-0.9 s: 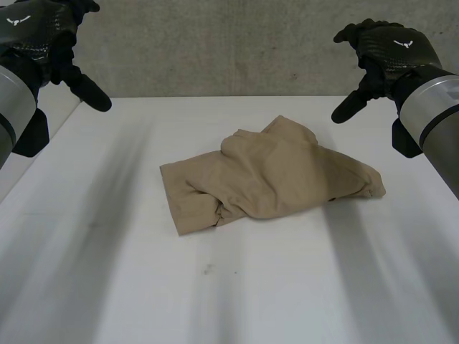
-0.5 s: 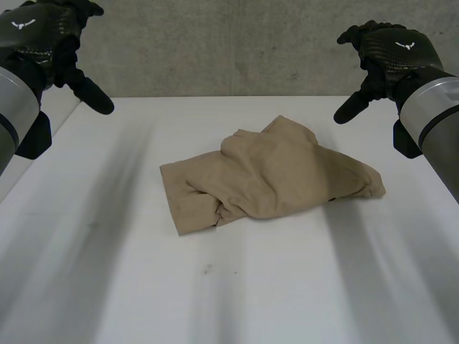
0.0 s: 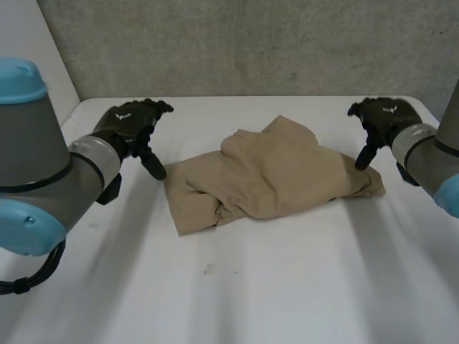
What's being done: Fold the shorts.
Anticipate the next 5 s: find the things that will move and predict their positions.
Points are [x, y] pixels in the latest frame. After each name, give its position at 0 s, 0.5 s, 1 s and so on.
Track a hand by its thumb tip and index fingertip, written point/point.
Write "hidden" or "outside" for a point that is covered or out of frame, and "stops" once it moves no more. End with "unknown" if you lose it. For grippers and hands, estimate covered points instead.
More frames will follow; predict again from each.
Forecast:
khaki shorts: [267, 176] [267, 171] [263, 184] [264, 187] [261, 190] [261, 205] [261, 221] [266, 227] [279, 206] [275, 207] [275, 206]
left gloved robot hand: [162, 176]/[172, 109] [162, 171]/[170, 104] [232, 178]/[267, 113] [224, 171]/[235, 150] [185, 214]/[199, 189] [185, 212]/[198, 187] [185, 209]/[197, 185] [196, 192]/[208, 171] [219, 157]/[228, 137] [179, 170]/[199, 107] [178, 207]/[190, 168]
right gloved robot hand: [359, 167]/[349, 113] [351, 161]/[347, 142] [276, 205]/[265, 193] [282, 204]/[270, 189] [324, 234]/[303, 169] [336, 233]/[315, 181] [349, 233]/[328, 192] [360, 224]/[340, 194] [356, 190]/[341, 160] [364, 193]/[352, 130] [362, 230]/[352, 191]

